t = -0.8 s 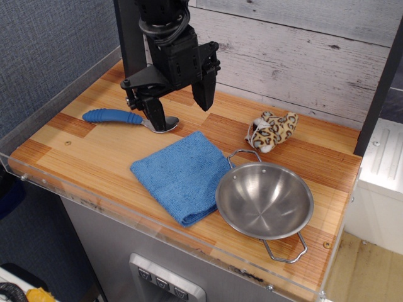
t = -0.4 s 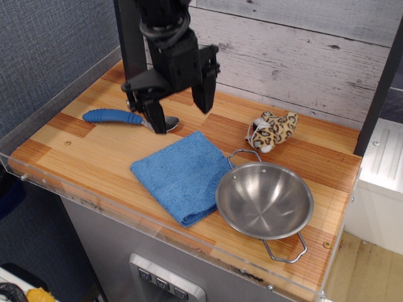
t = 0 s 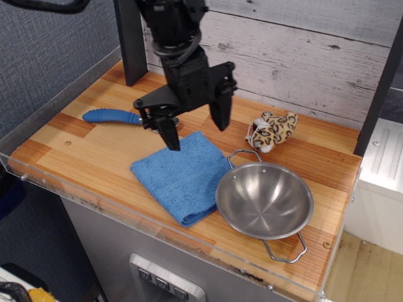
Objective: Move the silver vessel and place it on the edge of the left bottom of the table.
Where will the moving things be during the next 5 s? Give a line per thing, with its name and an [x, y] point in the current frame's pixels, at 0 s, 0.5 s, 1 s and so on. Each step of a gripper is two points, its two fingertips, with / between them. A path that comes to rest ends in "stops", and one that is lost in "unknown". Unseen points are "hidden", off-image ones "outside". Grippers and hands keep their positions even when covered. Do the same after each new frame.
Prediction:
silver two-handled bowl: [264, 201] [264, 201] [266, 200] [271, 197] [283, 185] [241, 156] [198, 126] [146, 119] [99, 136] [81, 141] [84, 127]
blue folded cloth: [185, 177] [185, 177] [188, 178] [195, 178] [199, 178] stops
blue-handled spoon: [130, 120] [130, 120] [130, 120] [130, 120] [130, 120] [130, 120] [130, 120] [130, 120] [130, 120] [129, 115] [125, 91]
black robot gripper: [176, 150]/[222, 131] [187, 180]/[237, 165] [201, 200]/[246, 191] [217, 206]/[246, 202] [235, 200]/[250, 196] [195, 171]/[208, 166] [155, 142]/[167, 135] [105, 136]/[117, 128] [60, 155]/[72, 147] [45, 165]/[58, 155] [54, 158]/[68, 146]

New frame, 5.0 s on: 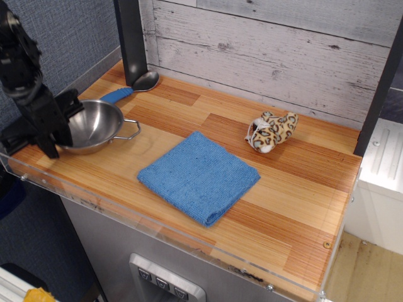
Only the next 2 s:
black robot gripper: [54, 158]/[68, 146] [46, 172]/[77, 153] [47, 172]/[83, 152] [45, 125]/[87, 104] [44, 93]/[89, 71]

